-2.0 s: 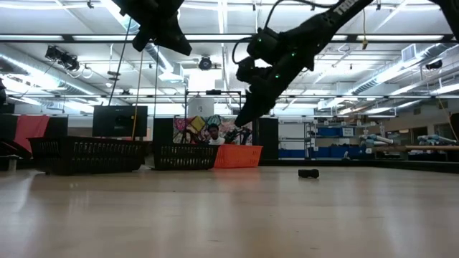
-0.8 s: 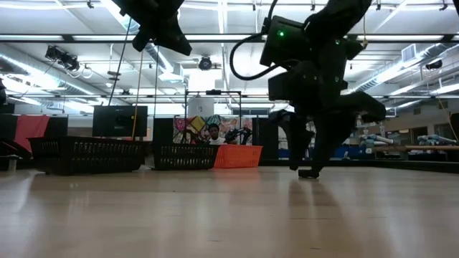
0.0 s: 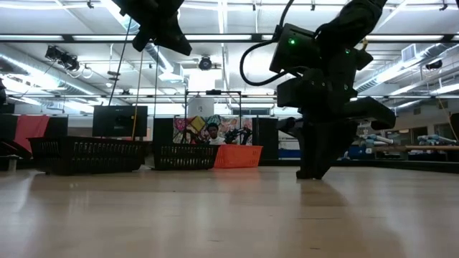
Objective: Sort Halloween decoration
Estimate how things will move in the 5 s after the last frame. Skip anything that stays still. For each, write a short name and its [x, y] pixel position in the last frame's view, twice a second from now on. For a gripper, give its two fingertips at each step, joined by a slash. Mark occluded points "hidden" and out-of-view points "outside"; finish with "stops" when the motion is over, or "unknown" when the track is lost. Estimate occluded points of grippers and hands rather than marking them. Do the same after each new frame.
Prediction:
small black cylindrical decoration: [306, 174] [296, 164] [263, 139] [227, 112] [178, 103] [117, 97] [100, 111] [101, 118] [102, 126] [104, 131] hidden
robot's right gripper: [317, 185]/[308, 183] [308, 172]/[301, 170] [290, 143]/[283, 143] [238, 112]/[235, 112] [185, 109]/[185, 109] [118, 99]/[121, 101] [104, 115]/[109, 117] [106, 122]/[114, 125] [110, 127]/[117, 131] [111, 127]/[121, 135] [126, 122]/[132, 129]

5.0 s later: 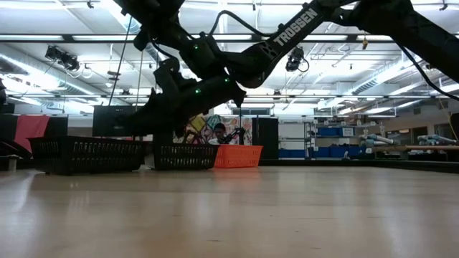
robot's left gripper: [193, 48]/[193, 48] [193, 48]/[193, 48] [193, 48]/[193, 48] [193, 48]/[193, 48] [193, 48]/[193, 48] [193, 48]/[193, 48] [193, 48]/[193, 48] [193, 48]/[193, 48] [193, 48]/[193, 48] [197, 41]/[197, 41] [168, 36]/[168, 36]
robot's right gripper: [127, 123]/[132, 129] [162, 125]/[163, 127] [239, 119]/[240, 121] [292, 97]/[293, 100] [316, 64]/[315, 69] [337, 63]/[337, 68] [351, 74]/[351, 76] [346, 79]/[346, 80] [346, 91]/[346, 91] stops

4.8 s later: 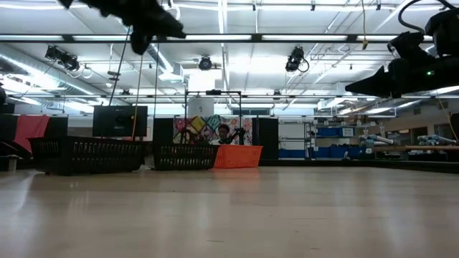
robot's left gripper: [187, 26]/[187, 26] [146, 47]/[146, 47] [136, 54]/[136, 54] [135, 84]/[135, 84] [133, 95]/[133, 95] [133, 95]/[133, 95] [133, 95]/[133, 95] [133, 95]/[133, 95] [133, 95]/[133, 95] [128, 76]/[128, 76] [111, 54]/[111, 54]

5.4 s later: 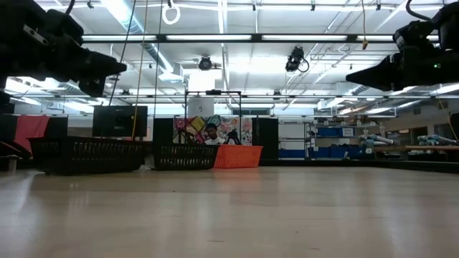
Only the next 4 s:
robot's left gripper: [112, 59]/[112, 59] [115, 77]/[115, 77] stops

